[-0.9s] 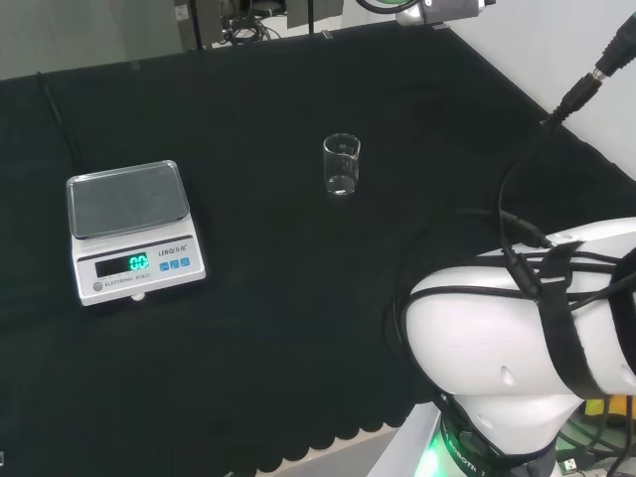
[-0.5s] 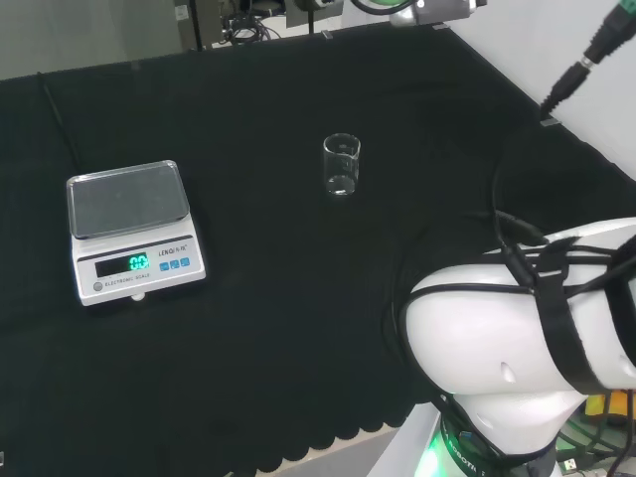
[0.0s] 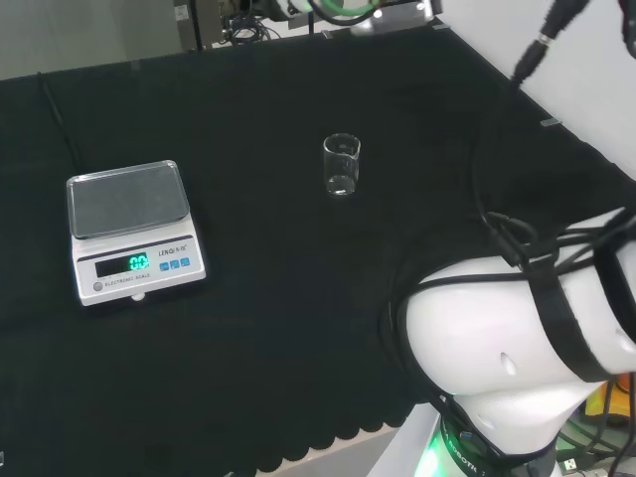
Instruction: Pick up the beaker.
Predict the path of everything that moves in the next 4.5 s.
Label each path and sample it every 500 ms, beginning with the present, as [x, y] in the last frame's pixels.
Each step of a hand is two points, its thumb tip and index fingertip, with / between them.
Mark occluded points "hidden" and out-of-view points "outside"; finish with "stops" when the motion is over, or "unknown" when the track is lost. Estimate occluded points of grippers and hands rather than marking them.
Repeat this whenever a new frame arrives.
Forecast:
clear glass beaker: [341, 165] [341, 165] [341, 165] [341, 165] [341, 165] [341, 165] [341, 165] [341, 165] [342, 165] [355, 168]
white robot hand: [256, 12]/[292, 0] [252, 38]/[286, 0] [279, 77]/[308, 18] [290, 108]/[319, 52] [299, 132]/[328, 79] [307, 144]/[334, 95] [314, 148]/[340, 101] [314, 150]/[340, 104] [311, 159]/[336, 116] [335, 183]/[346, 139]

